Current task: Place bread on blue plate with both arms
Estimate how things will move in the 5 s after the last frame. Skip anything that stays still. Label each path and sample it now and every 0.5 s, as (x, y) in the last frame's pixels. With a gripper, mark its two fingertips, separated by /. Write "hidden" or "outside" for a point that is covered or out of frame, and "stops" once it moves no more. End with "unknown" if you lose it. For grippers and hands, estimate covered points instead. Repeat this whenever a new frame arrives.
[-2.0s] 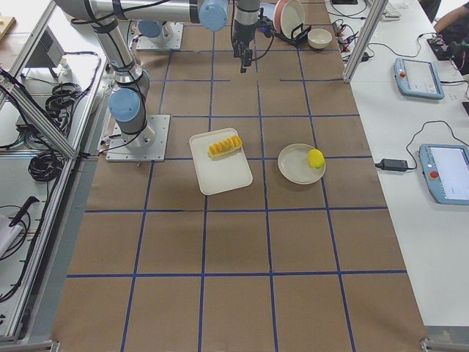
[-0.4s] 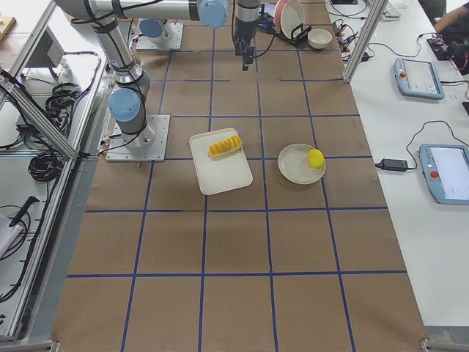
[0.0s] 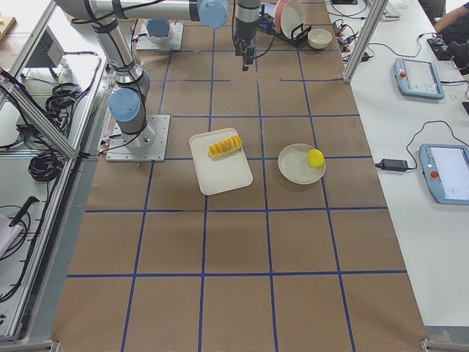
robot's left gripper: outside outside outside outside/(268, 2) (269, 1)/(269, 5) (269, 2)/(269, 6) (269, 3)/(269, 7) (267, 6)/(268, 10) (265, 10)/(265, 12) (265, 9)/(265, 9) (263, 5)/(263, 5)

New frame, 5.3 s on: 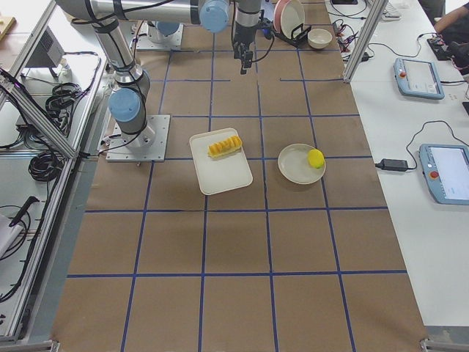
blue plate: (270, 12) (264, 9) (258, 6) hidden hidden hidden (267, 52) (268, 64) (262, 74) (256, 83) (252, 90)
robot's left gripper: (262, 1)/(262, 1) outside outside outside (250, 5)/(250, 5) (259, 23)/(259, 23) (268, 43)/(268, 43) (269, 59)/(269, 59) (261, 69)/(261, 69) (257, 73)/(257, 73) (259, 66)/(261, 69)
robot's right gripper: (236, 60)/(243, 74) (236, 60)/(243, 74) (236, 60)/(243, 74) (237, 62)/(244, 76) (238, 66)/(244, 81) (239, 66)/(244, 81) (239, 66)/(244, 81) (239, 66)/(244, 81) (238, 66)/(244, 81) (238, 66)/(244, 81) (235, 76)/(241, 91)

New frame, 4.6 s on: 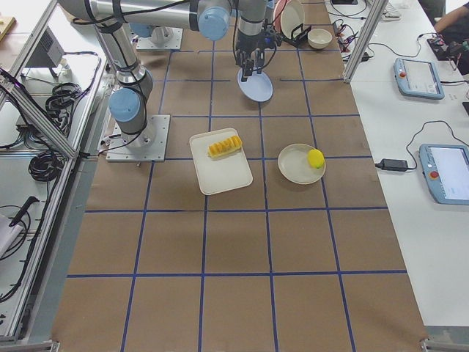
striped yellow bread: (224, 147) (224, 147) (224, 147) (224, 147) (223, 146) (221, 145) (220, 136) (221, 117) (221, 98) (227, 85) (241, 85)
robot's left gripper: (257, 73)/(257, 74) (260, 61)/(263, 65) (257, 24)/(261, 30) outside/(246, 0) outside outside stops
robot's right gripper: (238, 67)/(244, 82) (235, 81)/(242, 96) (234, 111)/(244, 126) (230, 131)/(241, 145) (223, 136)/(232, 150) (223, 141)/(227, 148) (223, 138)/(223, 140) (225, 111)/(226, 113) (225, 89)/(225, 90) (230, 82)/(230, 83) (244, 85)/(245, 86)

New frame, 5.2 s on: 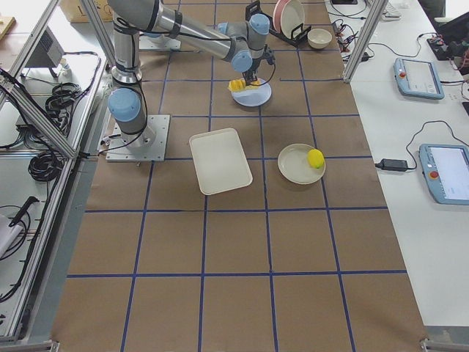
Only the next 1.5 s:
robot's right gripper: (247, 85)/(248, 86) (249, 84)/(253, 92) (254, 79)/(261, 92) (253, 87)/(260, 103)

